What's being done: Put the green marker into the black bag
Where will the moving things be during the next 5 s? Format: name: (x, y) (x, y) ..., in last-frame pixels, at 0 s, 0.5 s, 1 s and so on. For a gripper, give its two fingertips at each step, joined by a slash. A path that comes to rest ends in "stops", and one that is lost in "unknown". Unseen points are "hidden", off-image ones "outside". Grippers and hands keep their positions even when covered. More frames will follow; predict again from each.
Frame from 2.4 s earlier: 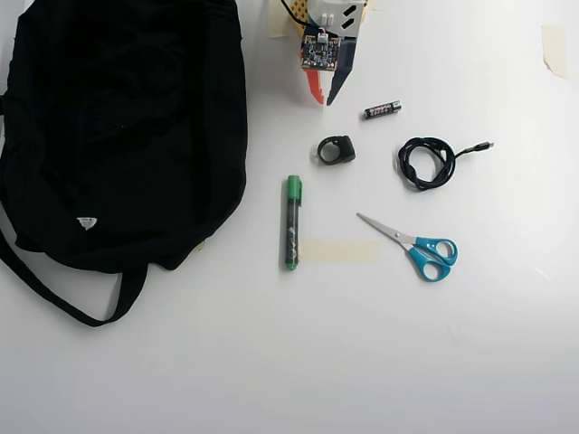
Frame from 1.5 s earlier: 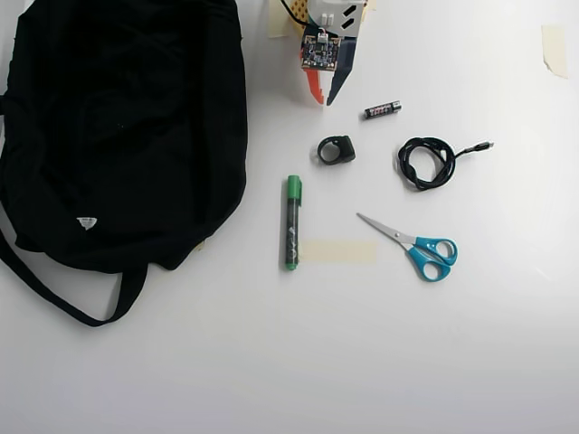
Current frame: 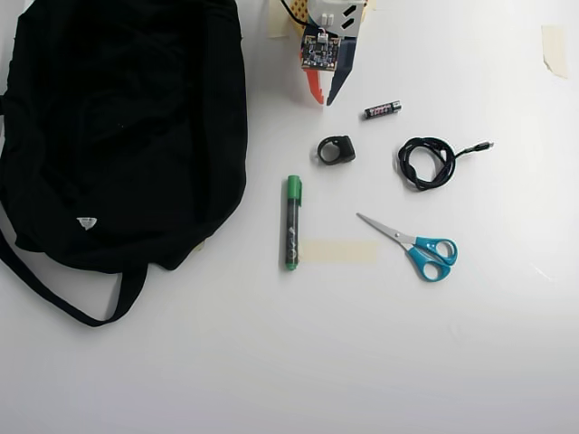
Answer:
gripper: (329, 103)/(328, 103) (329, 103)/(328, 103) (328, 105)/(328, 106) (329, 106)/(328, 106) (329, 106)/(329, 106) (330, 115)/(330, 115) (331, 130)/(331, 130) (339, 146)/(339, 146) (340, 175)/(340, 175) (342, 210)/(342, 210) (343, 236)/(343, 236)

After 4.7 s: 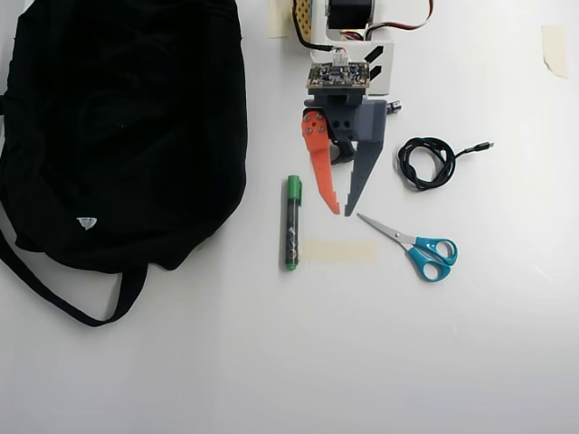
gripper: (342, 219)/(342, 219) (345, 244)/(345, 244) (347, 261)/(347, 261) (349, 267)/(349, 267) (349, 267)/(349, 267) (342, 265)/(341, 265) (324, 247)/(324, 247) (324, 229)/(324, 229) (323, 211)/(323, 211) (321, 205)/(321, 205) (322, 205)/(321, 205)

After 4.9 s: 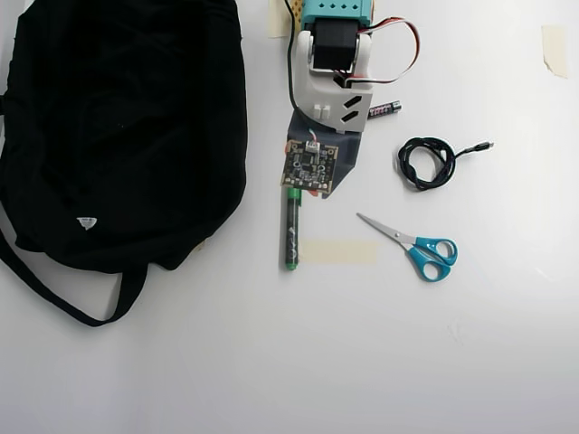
gripper: (322, 205)/(321, 205) (320, 205)/(320, 205) (301, 203)/(301, 203) (282, 200)/(281, 200) (286, 200)/(285, 200) (284, 201)/(284, 201) (285, 206)/(282, 207) (287, 209)/(284, 211) (293, 210)/(283, 216) (299, 210)/(286, 220) (302, 220)/(284, 233)

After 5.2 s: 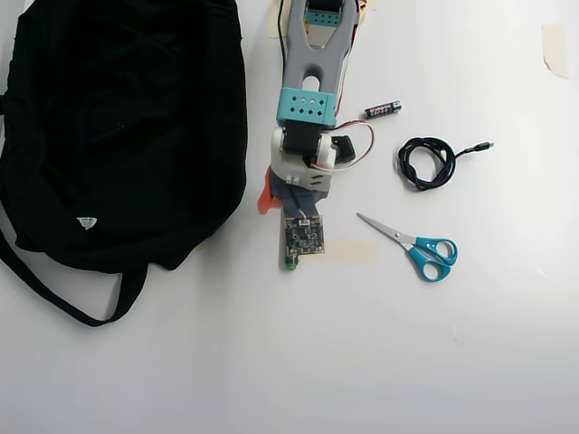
gripper: (302, 220)/(283, 235) (304, 212)/(285, 227) (309, 213)/(291, 228) (309, 213)/(291, 228) (309, 217)/(290, 232) (308, 222)/(290, 237) (308, 225)/(290, 239) (307, 224)/(300, 230) (307, 224)/(302, 228) (301, 224)/(297, 227) (301, 224)/(297, 227)

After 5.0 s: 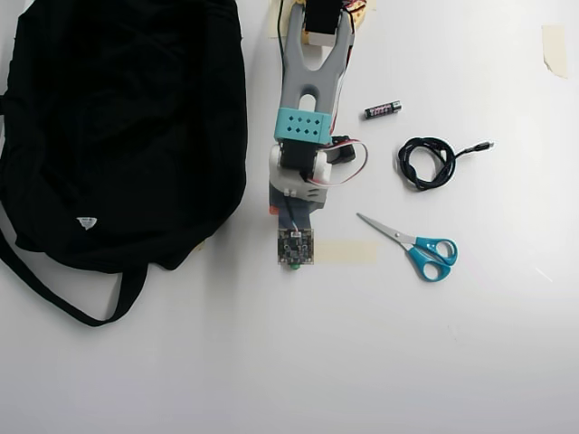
green marker: (297, 222) (295, 222) (296, 224) (297, 227) (296, 225) (296, 217) (298, 202) (299, 182) (305, 164) (291, 156) (252, 146)
gripper: (301, 224)/(297, 227) (301, 224)/(297, 227) (299, 229)/(295, 232) (300, 228)/(295, 231) (299, 230)/(294, 234) (299, 229)/(294, 232) (302, 209)/(296, 213) (302, 190)/(296, 193) (306, 174)/(301, 178) (294, 168)/(288, 171) (252, 157)/(246, 159)

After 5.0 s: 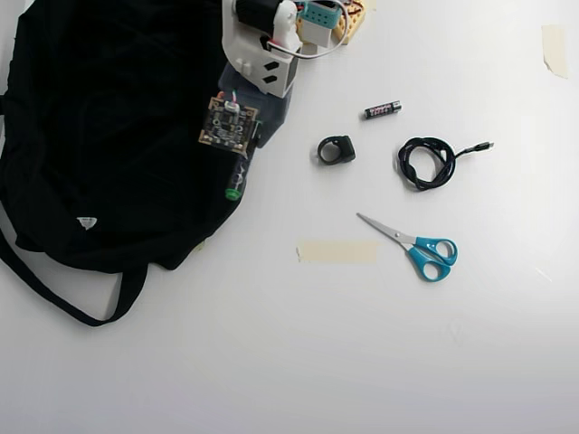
green marker: (252, 146) (184, 112) (164, 102) (145, 92) stops
gripper: (252, 157)/(246, 159) (181, 126)/(174, 125) (124, 49)/(117, 45) (121, 43)/(83, 18) (150, 70)/(150, 70) (255, 111)/(255, 111) (333, 105)/(333, 105) (345, 104)/(345, 104) (345, 96)/(344, 96) (342, 97)/(342, 97) (336, 102)/(336, 102)

